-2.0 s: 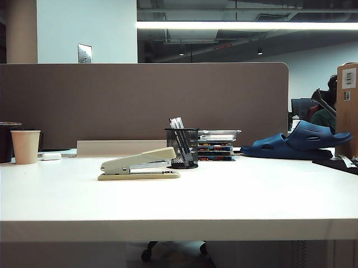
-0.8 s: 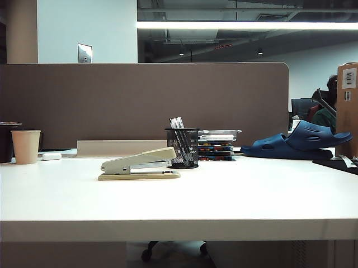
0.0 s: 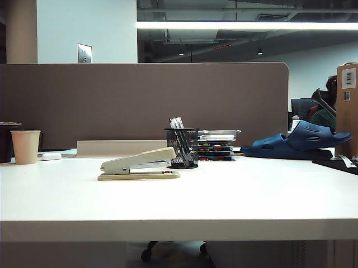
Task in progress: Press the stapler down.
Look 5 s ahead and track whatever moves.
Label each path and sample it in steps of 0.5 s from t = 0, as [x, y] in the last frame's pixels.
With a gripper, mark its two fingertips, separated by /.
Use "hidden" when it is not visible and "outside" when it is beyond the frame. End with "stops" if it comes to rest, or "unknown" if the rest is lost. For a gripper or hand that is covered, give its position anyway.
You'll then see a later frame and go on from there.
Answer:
robot's right gripper: outside outside outside [198, 50]/[198, 50] [175, 103]/[175, 103] [167, 128]/[167, 128] [167, 134]/[167, 134] [166, 144]/[166, 144] [166, 145]/[166, 145] [166, 148]/[166, 148] [166, 152]/[166, 152]

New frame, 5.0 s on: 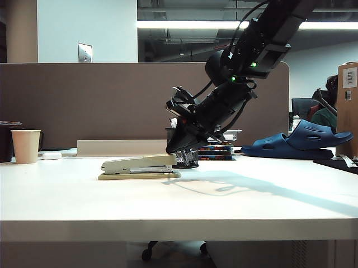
robot's right gripper: [166, 152]/[166, 152] [166, 153]/[166, 153] [167, 154]/[167, 154] [165, 157]/[165, 157] [171, 177]/[171, 177] [173, 175]/[173, 175] [170, 144]/[170, 144] [197, 93]/[197, 93] [261, 15]/[261, 15] outside outside

